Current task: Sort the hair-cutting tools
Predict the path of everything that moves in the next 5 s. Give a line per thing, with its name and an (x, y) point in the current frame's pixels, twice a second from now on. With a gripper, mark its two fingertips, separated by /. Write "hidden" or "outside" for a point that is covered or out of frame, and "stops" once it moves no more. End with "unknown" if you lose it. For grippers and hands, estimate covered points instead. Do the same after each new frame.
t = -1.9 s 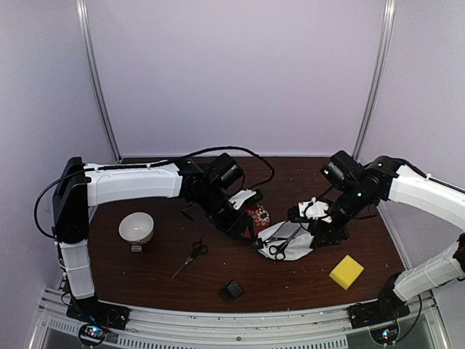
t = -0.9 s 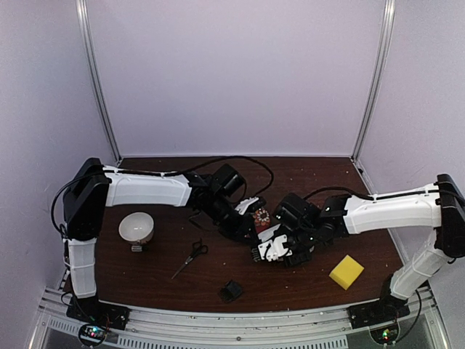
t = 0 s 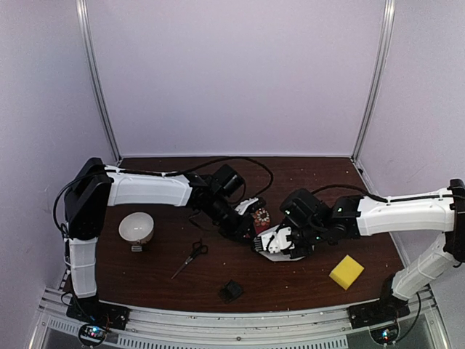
white zipper pouch: (284, 243) (285, 244) (284, 243) (278, 243) (273, 242) stops
black-handled scissors: (191, 257) (191, 257) (191, 257) (191, 257) (191, 257) (191, 257) (191, 256) (192, 255) (205, 248) (225, 234) (241, 247)
robot's left gripper: (257, 245)/(257, 245) (257, 246)/(257, 246) (257, 245)/(258, 245) (249, 240)/(250, 240) (195, 228)/(204, 233) (186, 240)/(194, 244) (190, 239)/(197, 243) (192, 241)/(197, 244) (190, 241)/(191, 241) (227, 213)/(227, 213) (252, 228)/(252, 228)
robot's right gripper: (280, 247)/(278, 238) (281, 244)/(281, 242) (277, 238)/(277, 235) (298, 228)/(297, 210) (312, 216)/(316, 201) (309, 219)/(314, 206) (308, 219)/(313, 205) (308, 219)/(313, 206) (312, 217)/(317, 201) (296, 213)/(290, 187) (285, 237)/(273, 212)

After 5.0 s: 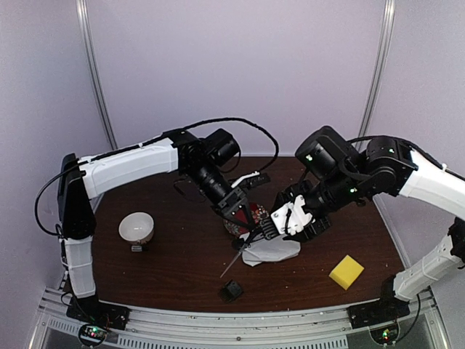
white zipper pouch: (272, 241) (272, 241) (272, 241) (272, 241) (272, 241) (272, 241) (270, 243) (266, 246) (261, 248) stops
black-handled scissors: (243, 249) (246, 254) (259, 242) (281, 230) (286, 227) (282, 228) (274, 231) (267, 235) (264, 238) stops
robot's left gripper: (252, 229)/(253, 229) (257, 235)/(257, 235) (244, 225)/(251, 226) (227, 238)/(237, 238) (238, 249)/(245, 249) (244, 247)/(244, 247) (244, 245)/(245, 245) (242, 246)/(242, 246) (229, 249)/(229, 249) (226, 245)/(229, 246) (239, 213)/(245, 224)
robot's right gripper: (284, 238)/(271, 213) (268, 235)/(263, 227) (277, 236)/(276, 234) (314, 217)/(313, 215) (314, 217)/(314, 216) (306, 219)/(306, 218) (293, 223)/(293, 222) (290, 228)/(289, 227) (281, 228)/(281, 227) (283, 233)/(279, 219) (302, 212)/(310, 199)

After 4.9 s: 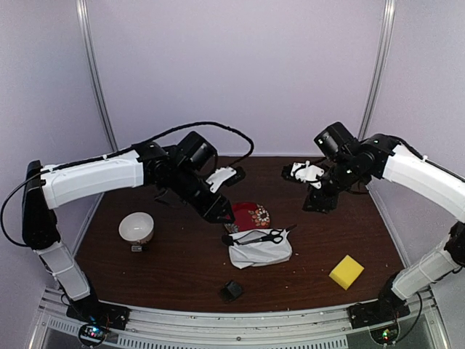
white zipper pouch: (260, 248) (260, 248) (260, 248) (260, 248) (260, 247) (262, 244) (264, 246) (269, 246) stops
black-handled scissors: (264, 238) (264, 238) (264, 238) (264, 237) (265, 237) (265, 235) (266, 238) (271, 245) (272, 248) hidden hidden
robot's left gripper: (227, 216)/(234, 223) (266, 223)/(271, 238) (271, 229)/(275, 243) (274, 233)/(277, 247) (274, 233)/(277, 245) (268, 226)/(272, 235) (272, 229)/(275, 239) (279, 240)/(281, 248) (272, 241)/(275, 250) (283, 242)/(286, 258) (281, 238)/(288, 258)
robot's right gripper: (304, 209)/(309, 191) (293, 222)/(302, 220) (286, 226)/(289, 227) (286, 225)/(287, 225) (287, 221)/(288, 221) (291, 219)/(291, 219) (293, 218)/(293, 218) stops

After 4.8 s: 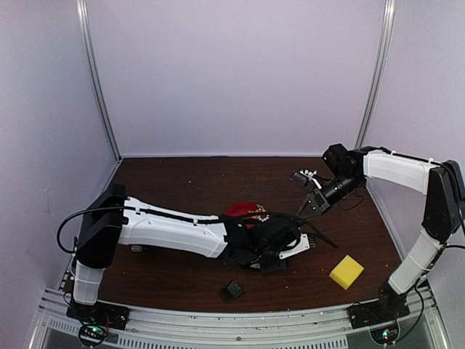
white zipper pouch: (270, 247) (270, 247) (270, 247) (269, 246) (268, 246) (267, 244) (266, 241) (266, 239) stops
robot's left gripper: (281, 244)/(285, 260) (280, 230)/(289, 247) (276, 227)/(285, 243) (274, 228)/(285, 245) (270, 225)/(281, 242) (261, 218)/(273, 233) (272, 216)/(283, 233) (248, 208)/(266, 230) (215, 245)/(231, 254) (239, 249)/(239, 249) (243, 238)/(244, 238)

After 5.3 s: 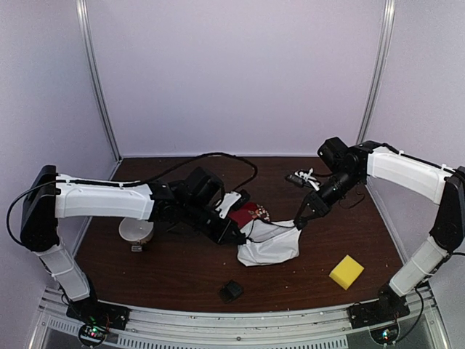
small silver clipper blade: (137, 249) hidden hidden hidden hidden hidden hidden hidden hidden hidden (265, 223)
robot's left gripper: (241, 239)/(242, 239) (217, 234)/(229, 241) (151, 261)/(171, 266) (129, 261)/(154, 260) (125, 256)/(150, 251) (128, 252)/(153, 248) (135, 247)/(156, 244) (137, 252)/(152, 249) (172, 233)/(188, 233) (245, 216)/(256, 220) (264, 226)/(274, 228)

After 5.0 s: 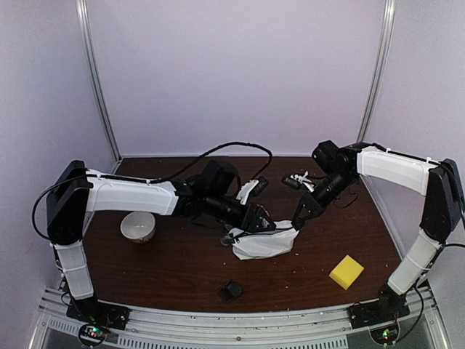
black clipper comb guard: (231, 291) (231, 291) (231, 291) (231, 291) (231, 291) (231, 291) (231, 291) (231, 291) (230, 290) (238, 268) (267, 222)
robot's left gripper: (264, 226)/(274, 228) (262, 231)/(273, 233) (265, 234)/(275, 235) (266, 242)/(279, 241) (261, 235)/(281, 236) (234, 212)/(251, 232) (218, 274)/(227, 289) (226, 277)/(231, 284) (226, 279)/(229, 284) (232, 266)/(232, 266) (262, 210)/(263, 210)
robot's right gripper: (294, 221)/(295, 221) (295, 220)/(295, 220) (295, 220)/(295, 220) (295, 219)/(295, 219) (295, 219)/(295, 219) (298, 216)/(298, 216) (298, 216)/(298, 216) (298, 216)/(298, 216) (297, 217)/(298, 216) (297, 217)/(298, 216) (299, 217)/(303, 213)

